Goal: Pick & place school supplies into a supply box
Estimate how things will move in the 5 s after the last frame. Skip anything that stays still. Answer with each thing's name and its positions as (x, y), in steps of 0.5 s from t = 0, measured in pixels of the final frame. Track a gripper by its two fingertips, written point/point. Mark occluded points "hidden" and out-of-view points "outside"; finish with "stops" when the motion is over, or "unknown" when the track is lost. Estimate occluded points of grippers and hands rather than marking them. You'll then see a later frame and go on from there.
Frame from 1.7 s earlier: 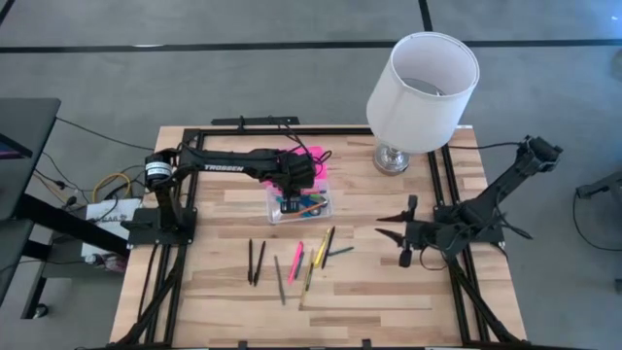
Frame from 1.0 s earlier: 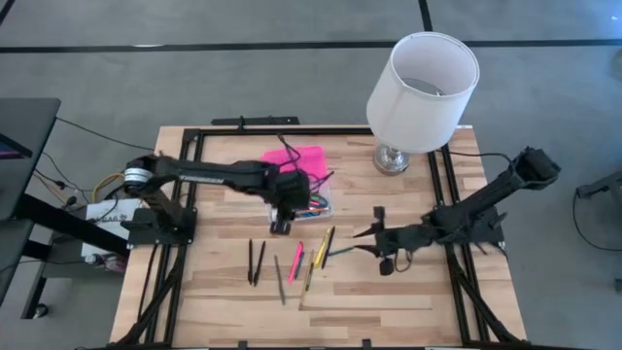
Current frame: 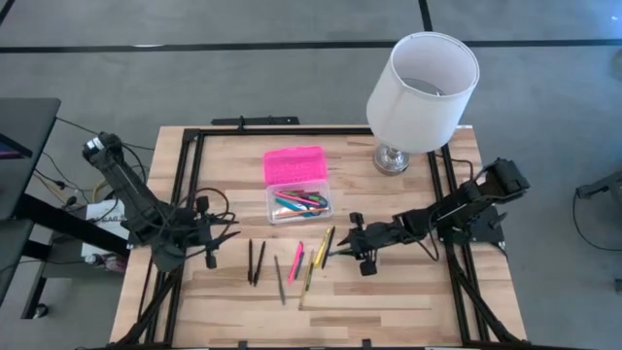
green pencil: (340, 251) (340, 251) (340, 251) (341, 251) (342, 250) (336, 240) (322, 216) (308, 193) (307, 191) stops
robot's left gripper: (240, 223)/(241, 231) (238, 218)/(240, 226) (238, 218)/(240, 226) (237, 218)/(240, 225) (237, 218)/(240, 225) (238, 218)/(240, 226) (238, 218)/(240, 226) (238, 218)/(240, 226) (238, 220)/(240, 227) (241, 246)/(240, 254) (247, 239)/(249, 246)
robot's right gripper: (339, 253)/(338, 247) (340, 254)/(339, 247) (340, 252)/(340, 246) (342, 249)/(342, 248) (342, 250)/(342, 249) (340, 249)/(340, 249) (319, 211)/(319, 210) (305, 192)/(305, 192) (307, 193)/(308, 188) (308, 202)/(309, 197) (318, 206)/(318, 201)

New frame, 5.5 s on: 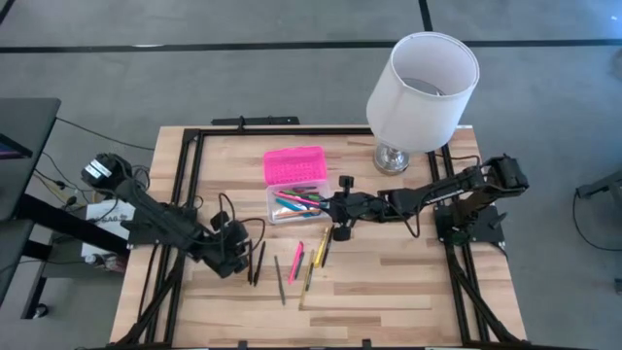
black pen: (251, 262) (251, 262) (251, 262) (251, 262) (249, 260) (244, 260) (241, 260) (242, 260) (242, 259) (250, 246) (261, 230)
robot's left gripper: (248, 236)/(251, 242) (250, 239)/(252, 245) (249, 241)/(252, 247) (247, 248)/(250, 254) (249, 245)/(252, 251) (254, 250)/(256, 256) (243, 254)/(244, 260) (239, 255)/(240, 261) (240, 255)/(241, 257) (242, 248)/(242, 249) (247, 227)/(247, 228)

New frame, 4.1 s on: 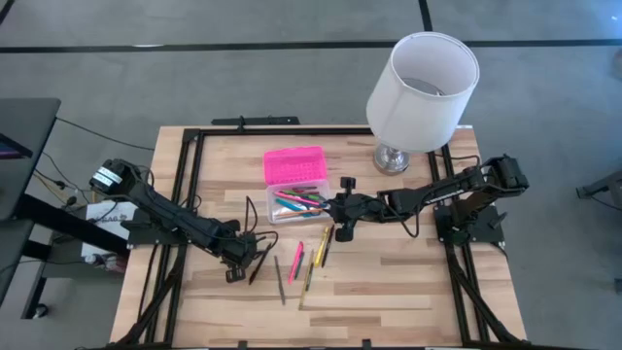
black pen: (242, 259) (252, 243) (263, 227) (274, 210) (287, 194) (291, 196) (290, 202) stops
robot's left gripper: (241, 253)/(241, 256) (243, 246)/(243, 248) (253, 222)/(253, 224) (288, 193)/(288, 195) (289, 189)/(290, 191) (291, 192)/(291, 195) (289, 188)/(291, 197) (274, 206)/(275, 216) (259, 218)/(261, 228) (252, 225)/(254, 235) (249, 229)/(251, 240)
robot's right gripper: (324, 209)/(324, 204) (324, 209)/(324, 204) (324, 209)/(324, 204) (325, 209)/(326, 204) (326, 216)/(326, 211) (328, 218)/(328, 213) (328, 234)/(327, 229) (329, 251)/(327, 246) stops

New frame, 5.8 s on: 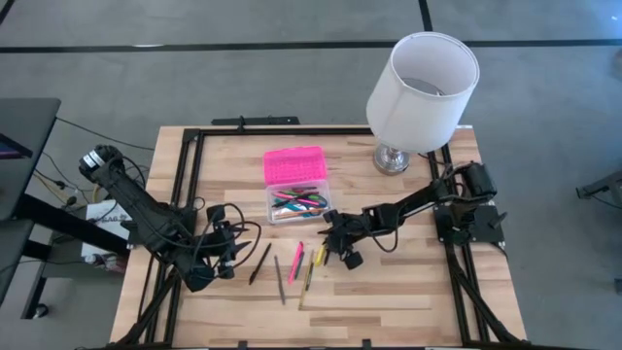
dark pencil: (330, 245) (334, 246) (341, 248) (343, 248) (343, 248) (345, 245) (346, 242) (348, 243) (351, 251) (336, 234) (321, 211)
robot's right gripper: (326, 249)/(324, 244) (328, 249)/(326, 244) (332, 249)/(330, 245) (342, 246)/(340, 241) (343, 248)/(341, 243) (345, 246)/(344, 241) (347, 243)/(346, 239) (351, 245)/(351, 245) (352, 250)/(352, 250) (336, 233)/(336, 232) (312, 201)/(312, 201)

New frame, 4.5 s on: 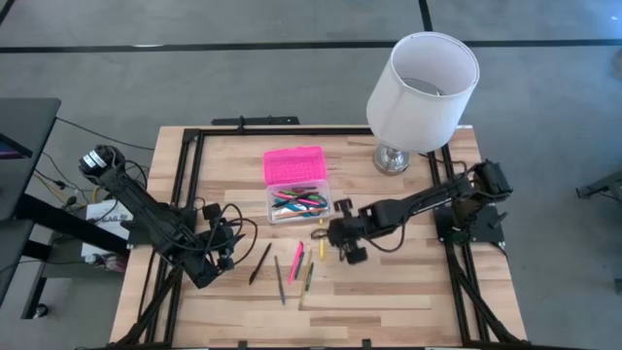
dark pencil: (336, 234) (321, 211) (310, 194) (307, 190) (302, 188) (300, 198) stops
robot's left gripper: (243, 224)/(245, 234) (243, 222)/(245, 232) (243, 222)/(245, 232) (243, 219)/(246, 228) (243, 218)/(246, 228) (244, 219)/(246, 228) (245, 224)/(249, 233) (256, 239)/(258, 248) (265, 248)/(267, 256) (260, 255)/(262, 263) (249, 262)/(250, 271)
robot's right gripper: (336, 233)/(336, 232) (312, 201)/(312, 201) (305, 196)/(306, 196) (306, 190)/(306, 189) (302, 189)/(302, 188) (304, 193)/(304, 190) (304, 194)/(306, 186) (315, 195)/(316, 188) (318, 193)/(319, 187) stops

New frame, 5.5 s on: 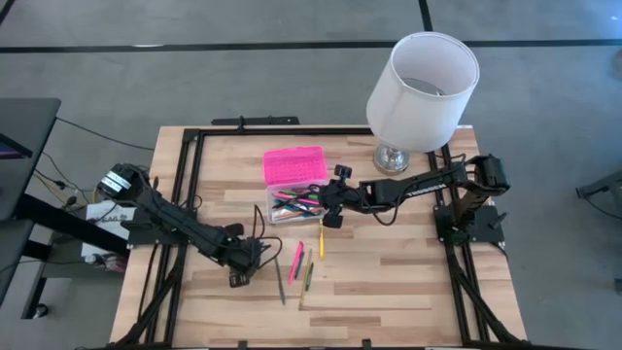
black pen: (290, 202) (290, 202) (290, 202) (290, 202) (290, 202) (290, 202) (292, 207) (295, 212) stops
black pen: (254, 260) (252, 257) (252, 255) (266, 232) (279, 210) (291, 192) stops
robot's left gripper: (246, 256)/(247, 262) (243, 248)/(243, 250) (245, 242)/(245, 244) (263, 225)/(263, 227) (286, 200)/(286, 202) (289, 189)/(290, 191) (288, 185)/(289, 191) (286, 200)/(286, 207) (261, 200)/(263, 207) (242, 197)/(245, 204) (239, 195)/(243, 202)
robot's right gripper: (320, 195)/(322, 189) (320, 203)/(320, 196) (320, 213)/(319, 206) (322, 211)/(322, 204) (323, 211)/(323, 204) (325, 211)/(325, 205) (326, 211)/(325, 205) (325, 216)/(325, 209) (323, 220)/(326, 215) (323, 232)/(327, 227) (322, 230)/(326, 226)

